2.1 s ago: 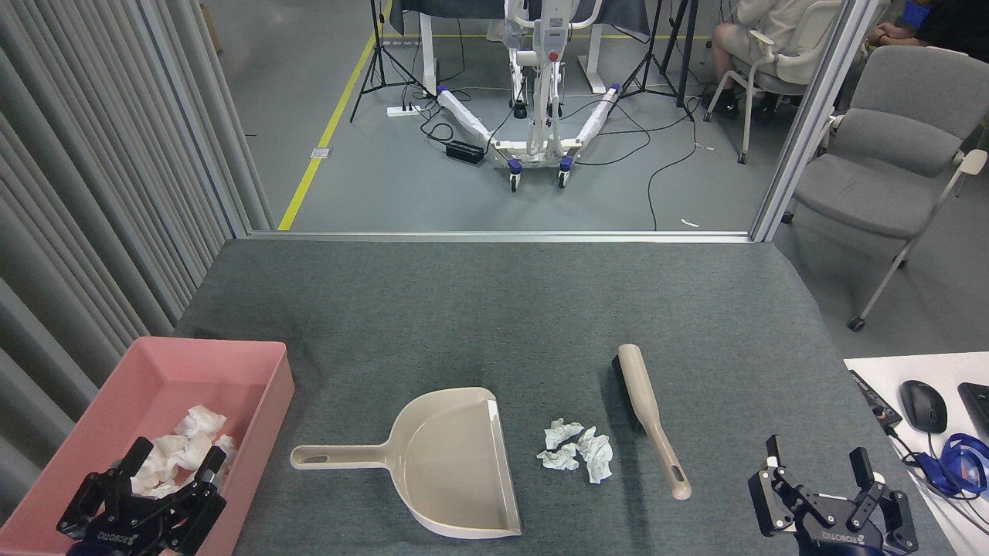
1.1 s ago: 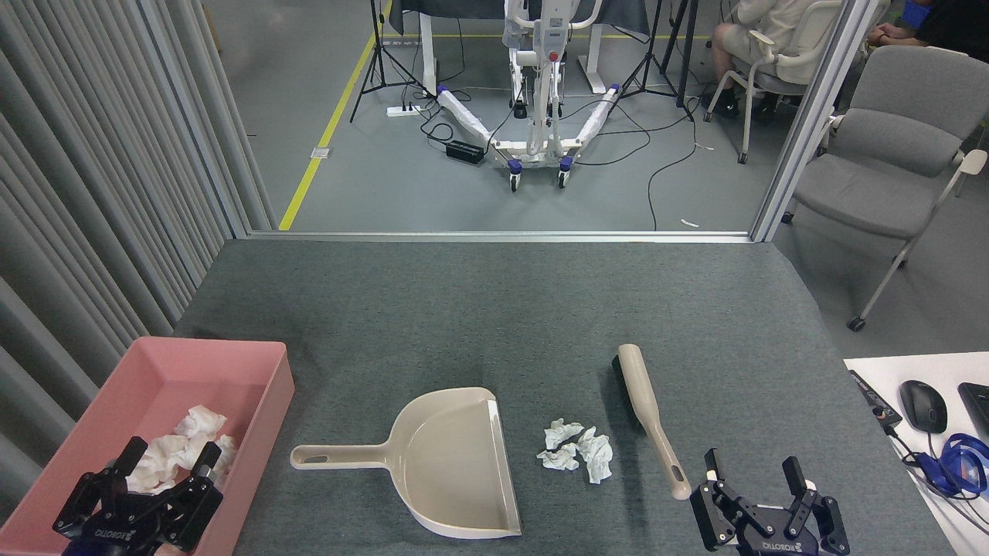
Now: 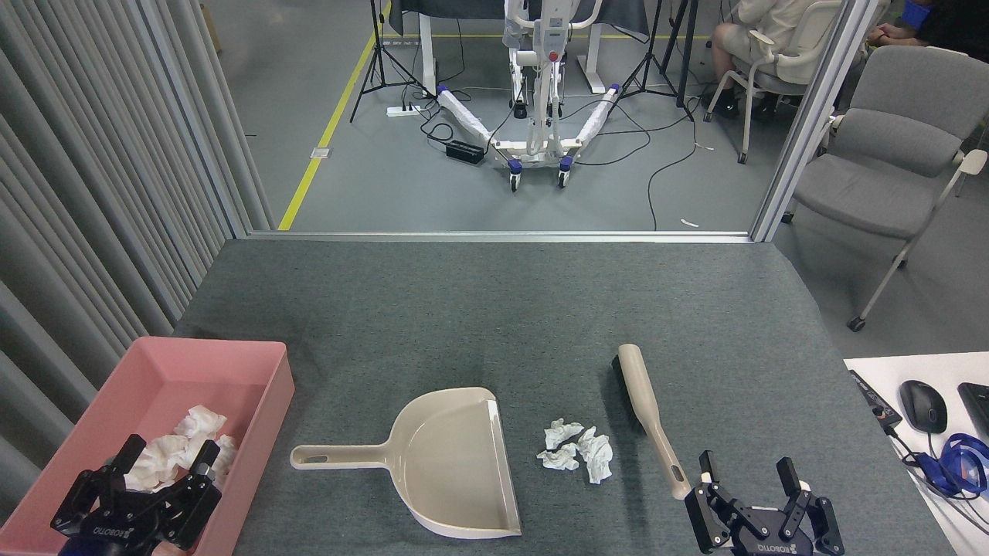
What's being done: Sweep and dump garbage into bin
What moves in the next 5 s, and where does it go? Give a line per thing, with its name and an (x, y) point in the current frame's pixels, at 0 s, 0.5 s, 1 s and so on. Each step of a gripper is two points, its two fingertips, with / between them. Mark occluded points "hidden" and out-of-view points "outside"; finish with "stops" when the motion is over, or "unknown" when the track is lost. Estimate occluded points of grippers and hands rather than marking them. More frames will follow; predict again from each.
beige hand brush: (647, 414) (647, 414) (647, 414) (647, 414) (647, 414) (647, 414) (647, 414) (647, 413) (647, 412) (654, 412) (674, 444)
robot's left gripper: (147, 442)/(213, 445) (208, 455)/(256, 455) (228, 494)/(257, 492) (301, 476)/(321, 469) (330, 488)/(353, 469) (337, 489)/(354, 462) (329, 482)/(342, 451) (335, 473)/(346, 443) (335, 462)/(344, 436) (334, 456)/(342, 437) (334, 449)/(339, 439)
robot's right gripper: (777, 456)/(707, 451) (757, 452)/(688, 446) (730, 452)/(666, 448) (695, 462)/(634, 460) (689, 464)/(631, 461) (686, 465)/(641, 462) (690, 462)/(642, 459) (692, 458)/(644, 455) (669, 451)/(661, 451) (666, 449)/(666, 449) (710, 491)/(710, 491)

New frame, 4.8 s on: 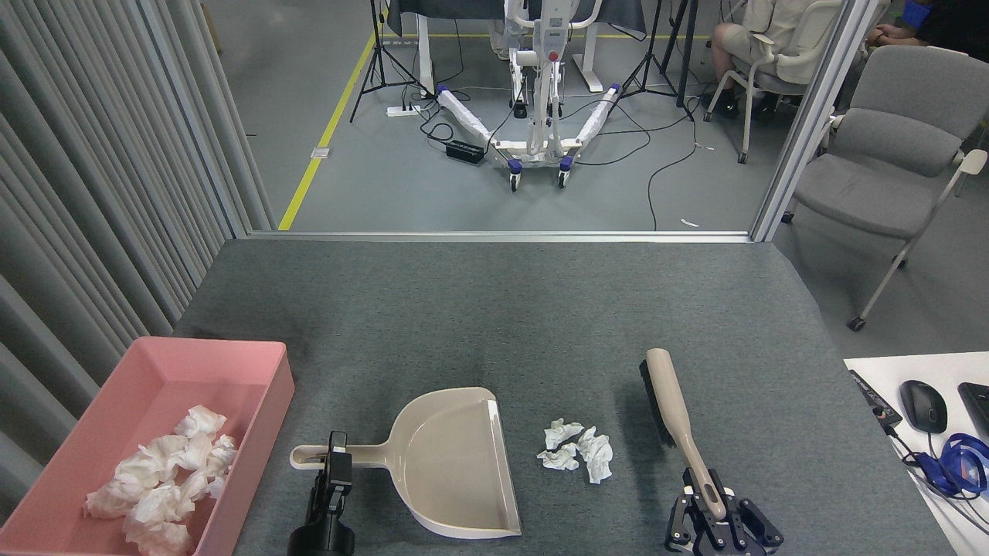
beige dustpan: (436, 462) (437, 460) (439, 462) (436, 454) (423, 440) (397, 409) (336, 382) (240, 372) (145, 394) (62, 419) (11, 422)
beige hand brush: (677, 425) (671, 465) (501, 460) (557, 426) (639, 409) (689, 433) (689, 445) stops
crumpled white paper scraps: (576, 449) (576, 449) (468, 454) (442, 458) (416, 452) (393, 423) (337, 396) (242, 388) (144, 413) (62, 438) (79, 456)
robot's left gripper: (334, 454)/(341, 439) (338, 443)/(340, 439) (342, 443)/(344, 440) (343, 438)/(344, 436) (327, 426)/(327, 426) (296, 405)/(296, 405) (230, 381)/(230, 381) (109, 368)/(109, 368) outside outside outside
robot's right gripper: (701, 470)/(701, 470) (691, 513)/(691, 513) (526, 508)/(526, 508) (469, 473)/(469, 473) (688, 452)/(688, 452) (714, 489)/(714, 489) (718, 493)/(708, 492) (733, 496)/(692, 492) (735, 492)/(687, 487) (751, 491)/(699, 486) (791, 470)/(727, 465)

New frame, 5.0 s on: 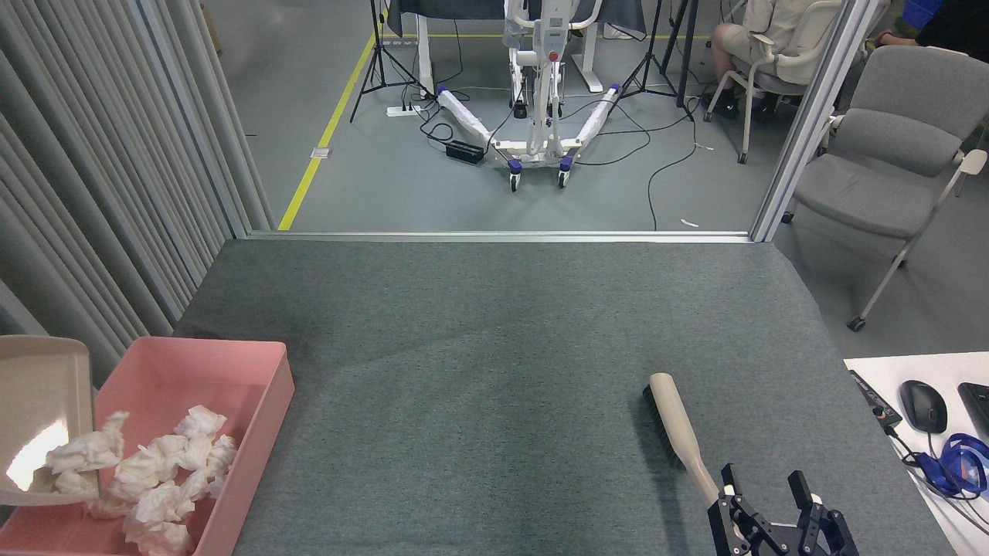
beige dustpan: (9, 422) (18, 337) (200, 349) (350, 375) (420, 419) (441, 443) (464, 457) (460, 457) (457, 461) stops
crumpled white paper scraps: (85, 457) (176, 431) stops
robot's left gripper: outside outside (21, 326)/(21, 326) (228, 360)/(228, 360) (311, 398)/(311, 398) (335, 420)/(335, 420) (363, 431)/(363, 431) (357, 431)/(357, 431) (356, 448)/(358, 436) (352, 474)/(358, 439) (339, 509)/(343, 474)
robot's right gripper: (794, 470)/(728, 465) (808, 466)/(735, 461) (820, 460)/(745, 456) (826, 459)/(750, 454) (814, 456)/(739, 454) (799, 460)/(726, 459) (811, 449)/(738, 447) (817, 433)/(744, 429) (817, 423)/(743, 419) stops

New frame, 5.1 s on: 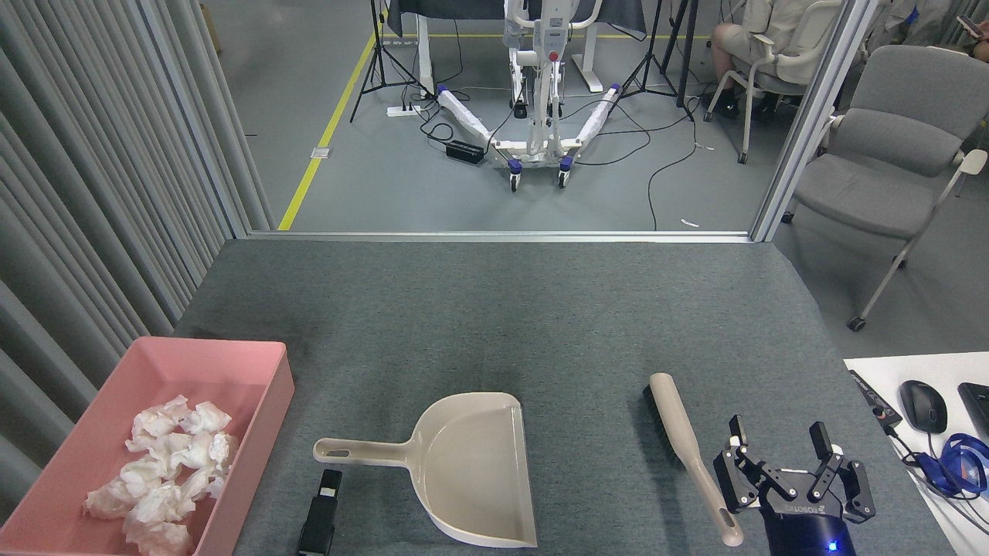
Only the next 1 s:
robot's left gripper: (327, 514)/(333, 481) (299, 482)/(336, 471) (233, 422)/(298, 437)

